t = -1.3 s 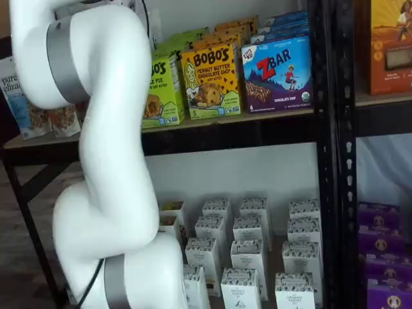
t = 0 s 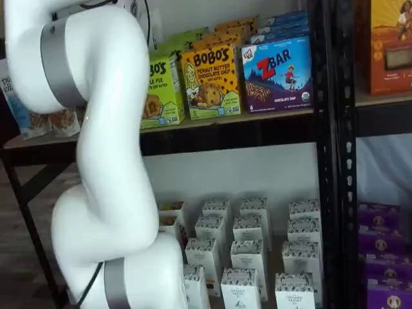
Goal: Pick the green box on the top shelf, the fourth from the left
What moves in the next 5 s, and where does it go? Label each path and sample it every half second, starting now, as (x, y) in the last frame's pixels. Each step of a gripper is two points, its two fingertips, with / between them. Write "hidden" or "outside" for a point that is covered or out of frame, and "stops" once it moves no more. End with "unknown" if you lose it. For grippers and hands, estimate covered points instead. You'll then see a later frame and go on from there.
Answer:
robot gripper: (126, 58)/(131, 42) (133, 59)/(138, 43) (140, 62)/(145, 46) (149, 68)/(154, 53) (153, 74)/(159, 58) (154, 77)/(159, 62) (154, 78)/(159, 67) (154, 79)/(158, 70) (154, 78)/(157, 70) (152, 76)/(156, 68) (149, 73)/(154, 66)

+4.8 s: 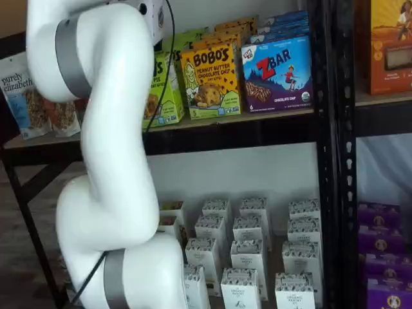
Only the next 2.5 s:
green Bobo's apple pie box: (155, 90) (153, 88) (151, 89) (149, 91) (147, 94) (147, 98)
robot gripper: (151, 75)/(155, 67) (147, 71)/(151, 64) (143, 71)/(148, 64) (140, 72)/(145, 65) (138, 74)/(144, 66) (138, 77)/(144, 69)

